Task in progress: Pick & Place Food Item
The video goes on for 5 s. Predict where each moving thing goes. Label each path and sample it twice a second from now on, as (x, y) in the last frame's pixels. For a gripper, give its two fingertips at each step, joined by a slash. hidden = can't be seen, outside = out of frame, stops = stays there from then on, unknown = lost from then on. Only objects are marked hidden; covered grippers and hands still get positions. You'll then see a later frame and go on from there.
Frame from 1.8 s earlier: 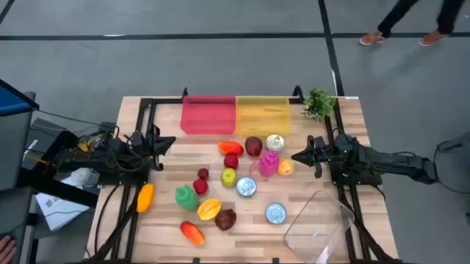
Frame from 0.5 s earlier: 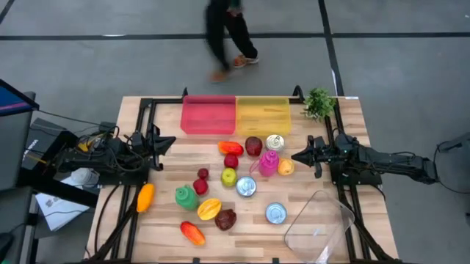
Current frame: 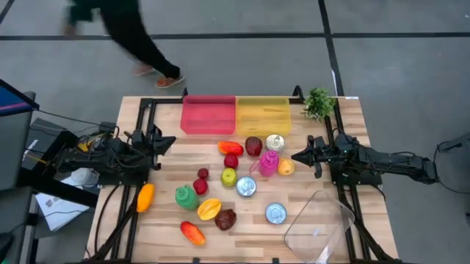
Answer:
robot's left gripper: (176, 138)/(176, 138) (168, 130)/(168, 130) (161, 121)/(161, 121) (185, 120)/(185, 120) (187, 131)/(188, 138) (182, 167)/(181, 181) (186, 179)/(184, 196) (186, 185)/(184, 202) (189, 187)/(187, 204) (189, 187)/(187, 202) (188, 187)/(186, 198)

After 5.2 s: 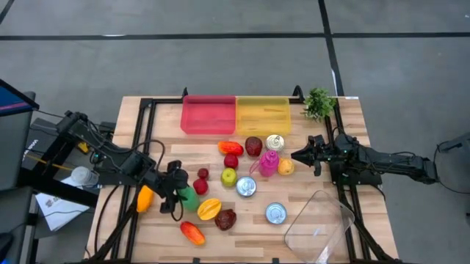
green bottle: (187, 197) (195, 186) (206, 147) (206, 124) (200, 111) (194, 100) stops
robot's left gripper: (188, 187)/(187, 198) (189, 169)/(189, 179) (197, 134)/(201, 143) (195, 103)/(203, 110) (189, 93)/(198, 97) (190, 90)/(198, 94) stops

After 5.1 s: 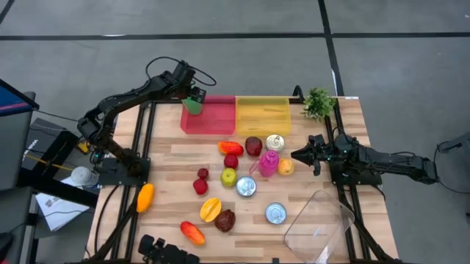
robot's left gripper: (187, 89)/(196, 92) (186, 88)/(198, 92) (184, 79)/(196, 84) (200, 74)/(208, 82) (247, 115)/(249, 133) (271, 137)/(270, 155) (276, 147)/(276, 165) (274, 147)/(275, 163) (274, 150)/(275, 166) stops

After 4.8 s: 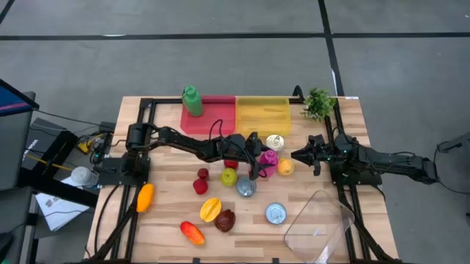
pink bottle: (268, 164) (267, 164) (249, 136) (231, 109) (223, 98) (223, 98) (223, 98) (224, 100) stops
robot's left gripper: (274, 152)/(274, 165) (274, 154)/(275, 164) (265, 131)/(269, 142) (228, 88)/(239, 95) (218, 85)/(229, 89) (221, 86)/(231, 88) (215, 84)/(225, 85) (219, 87)/(228, 90) stops

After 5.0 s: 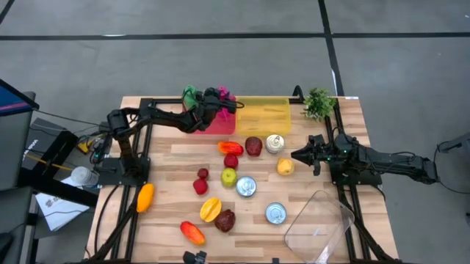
robot's left gripper: (219, 89)/(228, 91) (220, 90)/(229, 93) (221, 89)/(230, 93) (221, 90)/(230, 93) (220, 90)/(232, 95) (219, 85)/(233, 91) (211, 71)/(225, 78) (169, 78)/(172, 81) (162, 98)/(162, 98) (165, 117)/(165, 117) (164, 127)/(164, 127)
robot's right gripper: (291, 155)/(290, 154) (291, 155)/(290, 153) (291, 155)/(291, 154) (291, 155)/(290, 154) (291, 155)/(291, 154) (291, 155)/(290, 154) (291, 155)/(290, 154) (291, 155)/(290, 153) (291, 146)/(291, 146) (288, 140)/(289, 137) (287, 160)/(292, 149)

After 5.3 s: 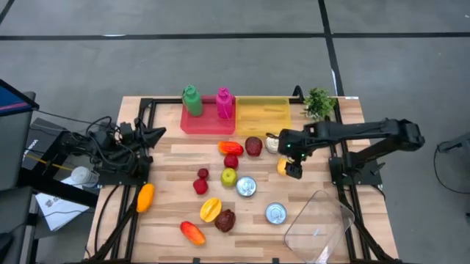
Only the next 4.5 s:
yellow pear: (286, 166) (286, 166) (286, 166) (286, 166) (286, 166) (286, 166) (284, 167) (277, 163) (273, 137) (305, 113)
robot's left gripper: (166, 129)/(166, 129) (171, 134)/(171, 134) (180, 144)/(180, 144) stops
robot's right gripper: (285, 169)/(287, 157) (284, 172)/(286, 160) (282, 171)/(284, 159) (282, 172)/(284, 154) (283, 173)/(285, 156) (282, 173)/(284, 158) (282, 174)/(284, 161) (272, 173)/(273, 161) (274, 139)/(268, 127) (316, 121)/(301, 104)

